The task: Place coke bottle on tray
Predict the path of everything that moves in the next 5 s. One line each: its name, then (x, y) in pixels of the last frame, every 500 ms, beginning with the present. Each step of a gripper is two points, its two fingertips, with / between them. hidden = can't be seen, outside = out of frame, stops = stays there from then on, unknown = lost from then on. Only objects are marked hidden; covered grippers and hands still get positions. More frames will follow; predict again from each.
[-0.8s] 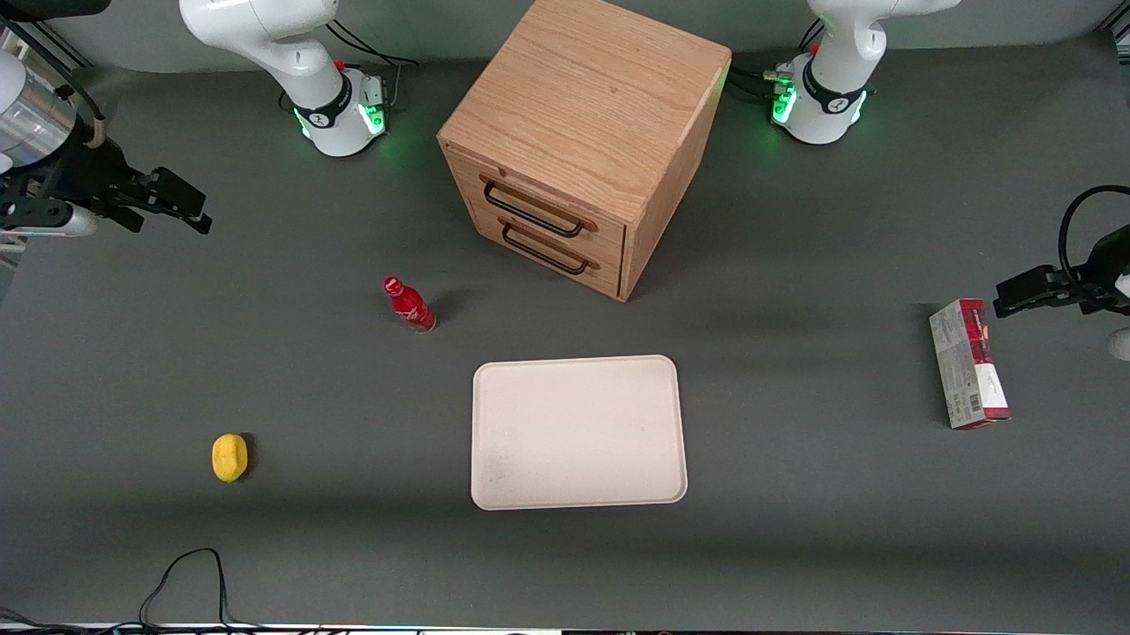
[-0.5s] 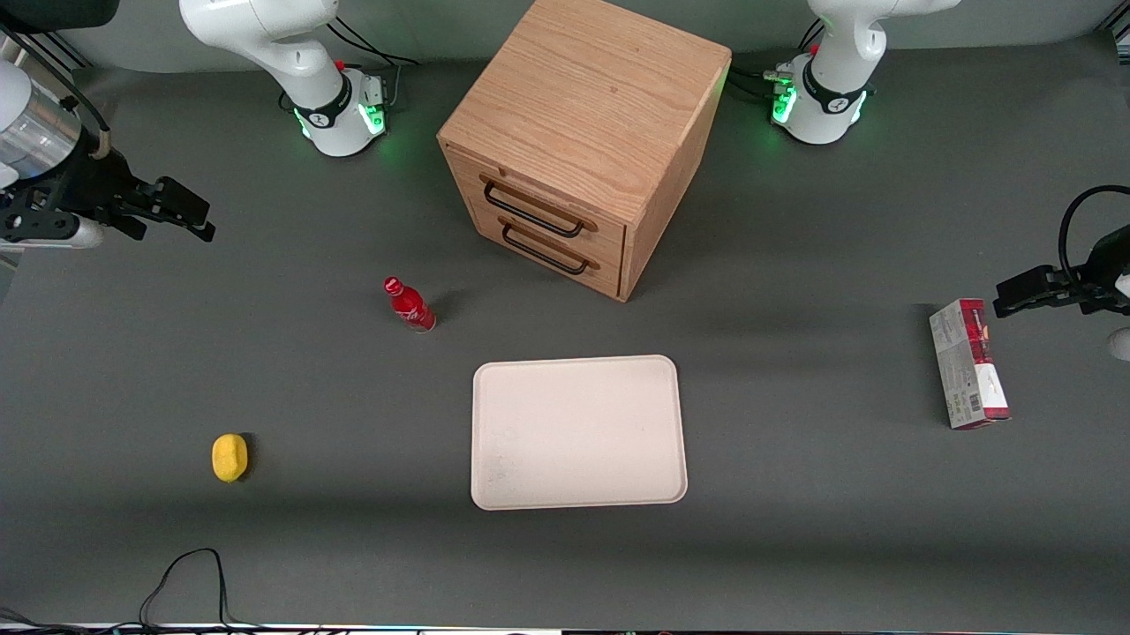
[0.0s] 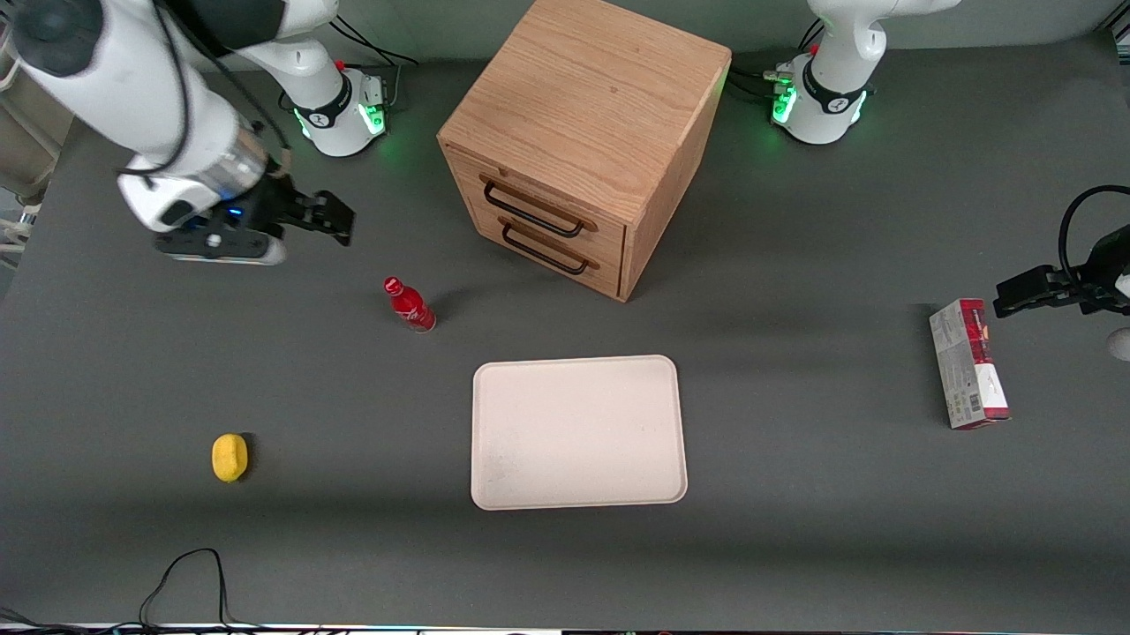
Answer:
red coke bottle: (410, 305) (410, 305) (410, 305) (405, 307) (398, 308) (392, 310) (400, 350) (413, 407) (454, 449) (485, 463) (489, 464)
gripper: (282, 237)/(344, 240) (338, 279)/(391, 283) (371, 282)/(420, 286) (375, 283)/(420, 287) (389, 292)/(406, 293) (378, 295)/(396, 296) (324, 283)/(347, 284) (369, 381)/(390, 382) (432, 443)/(451, 442) (465, 451)/(483, 449) (452, 454)/(491, 450)

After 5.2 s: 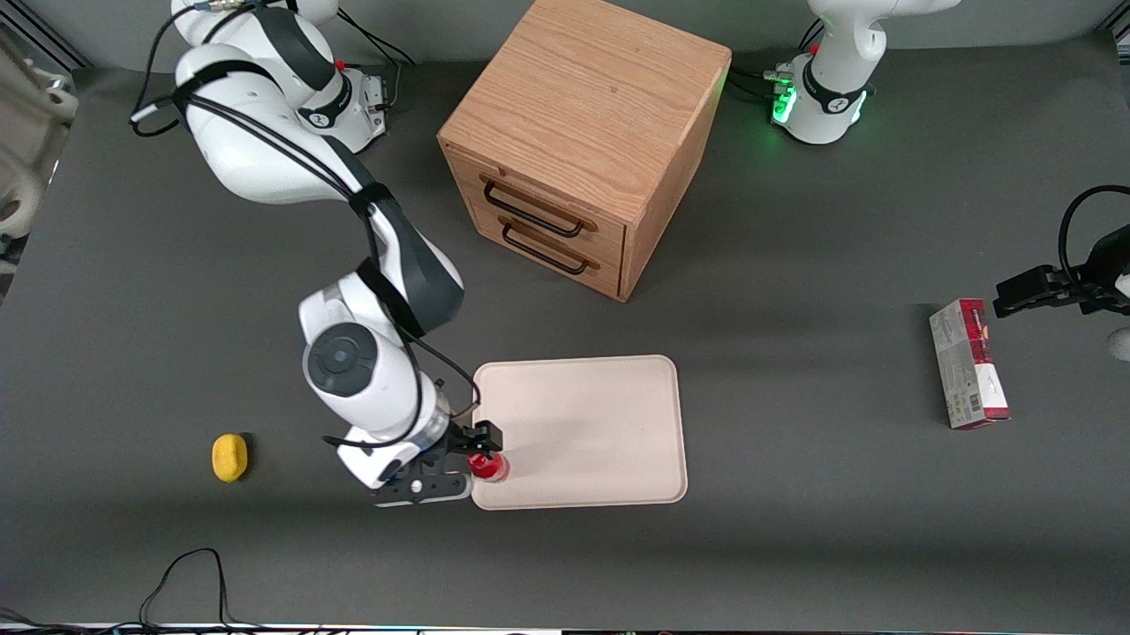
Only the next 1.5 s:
gripper: (433, 459)/(486, 453) (327, 393)/(388, 396) (221, 266)/(280, 274) unknown

